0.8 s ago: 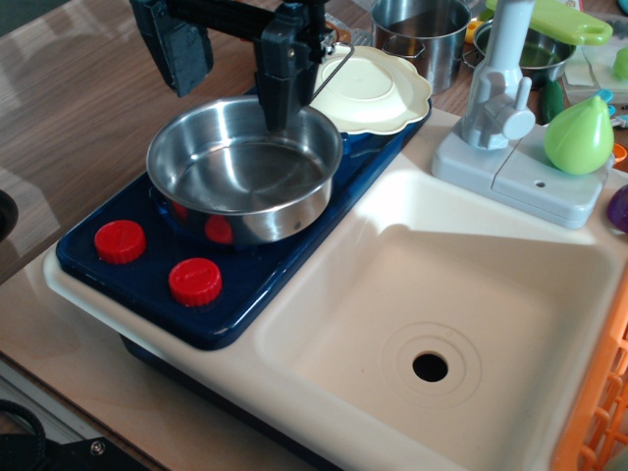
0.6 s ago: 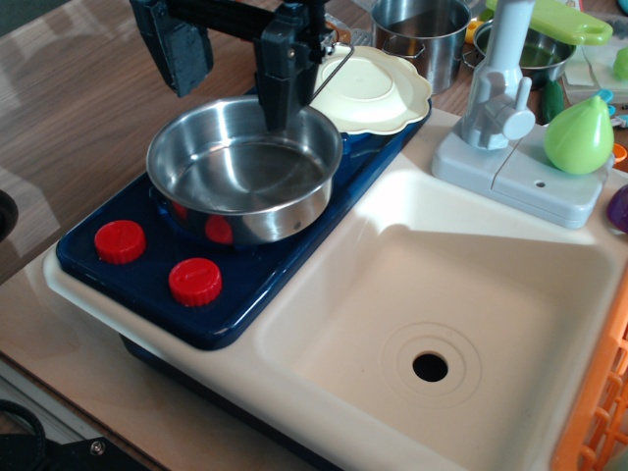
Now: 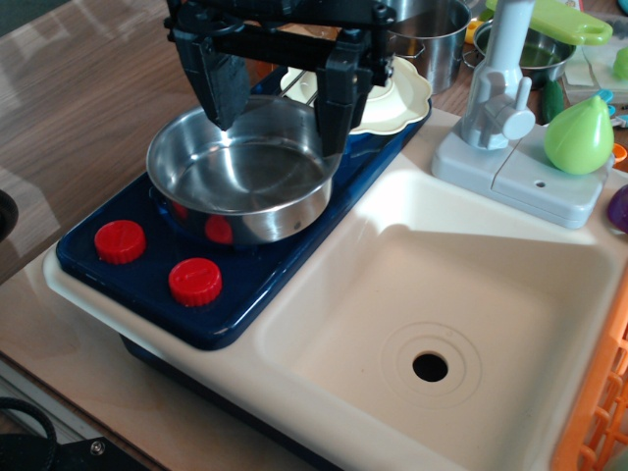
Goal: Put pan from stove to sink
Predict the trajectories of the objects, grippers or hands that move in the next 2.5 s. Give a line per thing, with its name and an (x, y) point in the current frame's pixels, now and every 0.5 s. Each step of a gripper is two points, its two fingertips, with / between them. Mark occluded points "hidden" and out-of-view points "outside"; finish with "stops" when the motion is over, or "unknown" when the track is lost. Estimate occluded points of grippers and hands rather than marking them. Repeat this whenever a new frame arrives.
steel pan with wire handle: (245, 168) (243, 169) (234, 174) (225, 179) (287, 210) (368, 248)
black robot gripper: (226, 130)/(331, 155) (252, 151)/(354, 175) (267, 177)/(339, 202) (283, 203)/(324, 228) (358, 240)/(393, 260) (449, 280)/(483, 293)

